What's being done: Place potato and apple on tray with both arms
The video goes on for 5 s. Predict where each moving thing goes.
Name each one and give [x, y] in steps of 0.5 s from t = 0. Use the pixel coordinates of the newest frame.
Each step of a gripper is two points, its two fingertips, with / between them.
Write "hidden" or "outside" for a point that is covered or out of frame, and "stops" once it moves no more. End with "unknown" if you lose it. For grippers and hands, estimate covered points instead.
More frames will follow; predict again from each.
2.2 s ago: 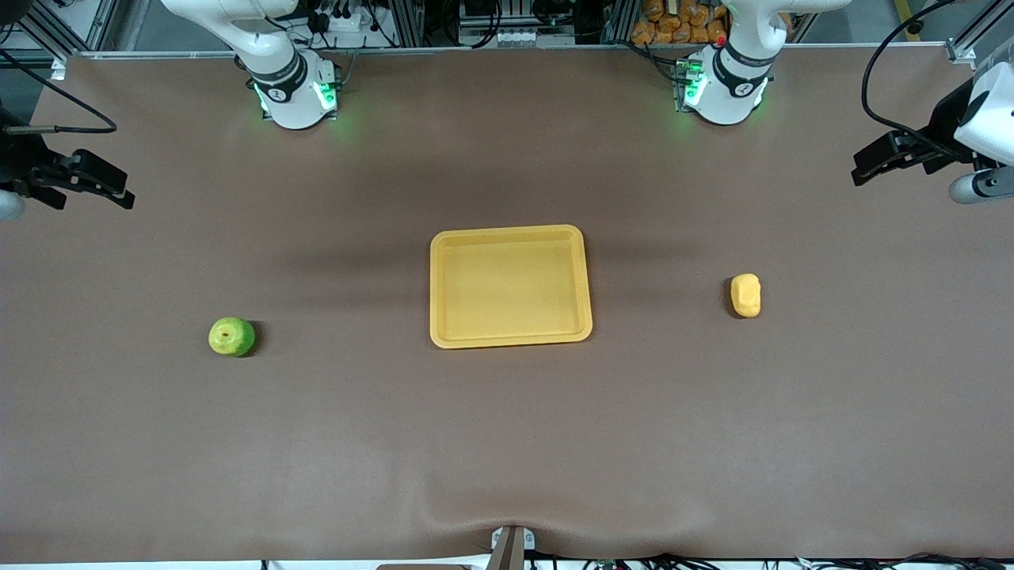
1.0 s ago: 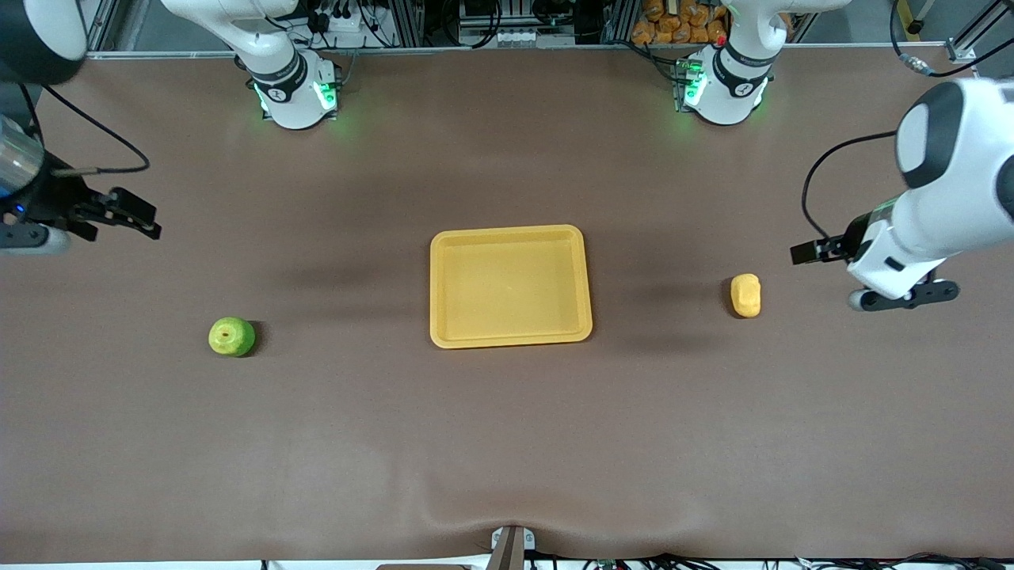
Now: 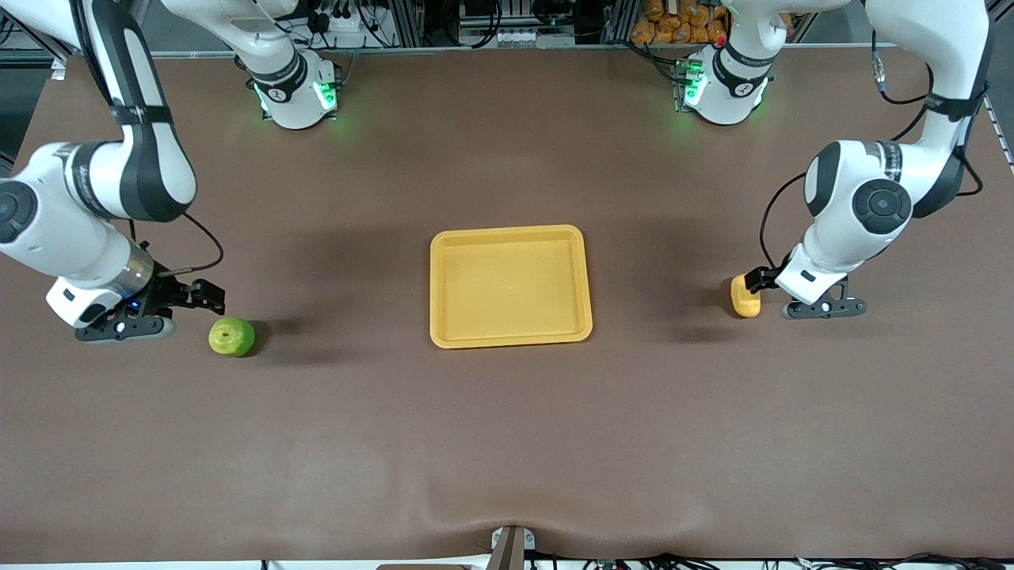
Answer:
green apple: [231, 336] [231, 336] [231, 336] [231, 336] [226, 332] [220, 329] [232, 325] [296, 319] [360, 314] hidden hidden
yellow potato: [745, 295] [745, 295] [745, 295] [745, 295] [723, 295] [701, 295] [673, 295] [630, 296] [587, 298] hidden hidden
robot's left gripper: [759, 292]/[804, 289] [752, 301]/[795, 297] [739, 302]/[781, 298] [733, 302]/[768, 299] [729, 304]/[752, 303] [707, 303]/[731, 304] [664, 303]/[690, 303] [618, 308]/[642, 305] [580, 306]/[603, 300] [565, 299]/[588, 295] [564, 300]/[590, 297]
robot's right gripper: [170, 316]/[219, 310] [182, 330]/[227, 328] [195, 336]/[237, 336] [209, 335]/[248, 335] [212, 340]/[247, 338] [205, 345]/[241, 340] [208, 329]/[245, 314] [279, 330]/[311, 302] [348, 331]/[366, 292] [404, 314]/[412, 273] [443, 303]/[446, 265]

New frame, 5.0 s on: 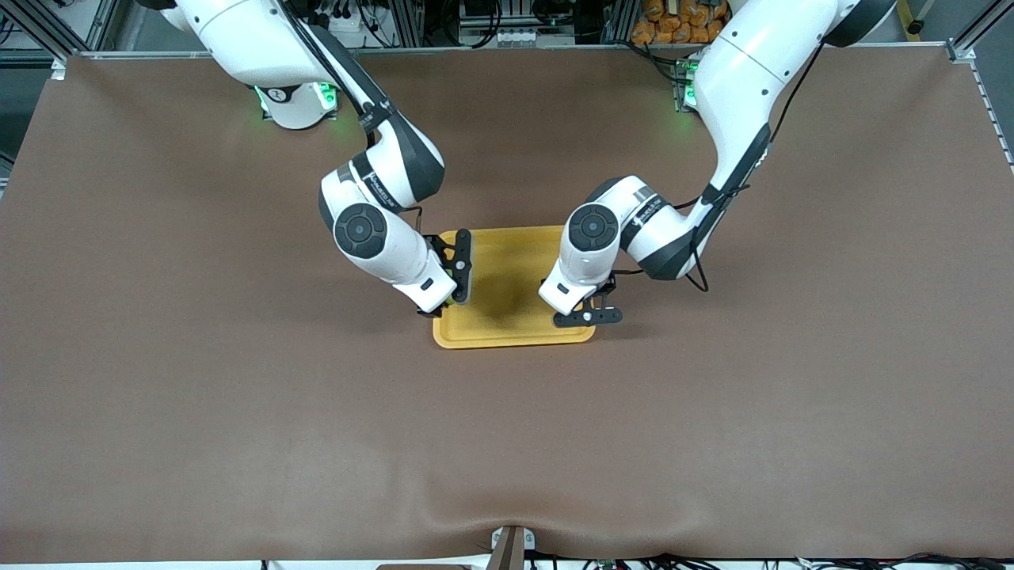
robot's left gripper: [564, 300]/[591, 298] [571, 319]/[615, 314] [638, 316]/[687, 305] [717, 281]/[772, 269] [806, 248]/[866, 234] [884, 230]/[948, 215] [928, 194]/[1001, 183] [927, 174]/[1000, 163] [908, 165]/[980, 157] [880, 165]/[951, 160] [879, 167]/[949, 162]
robot's right gripper: [443, 303]/[445, 266] [435, 305]/[438, 268] [447, 301]/[449, 265] [462, 301]/[464, 267] [463, 305]/[465, 268] [457, 313]/[461, 273] [373, 331]/[393, 286] [224, 311]/[265, 267] [109, 239]/[168, 212] [66, 202]/[128, 199] [56, 198]/[118, 198]

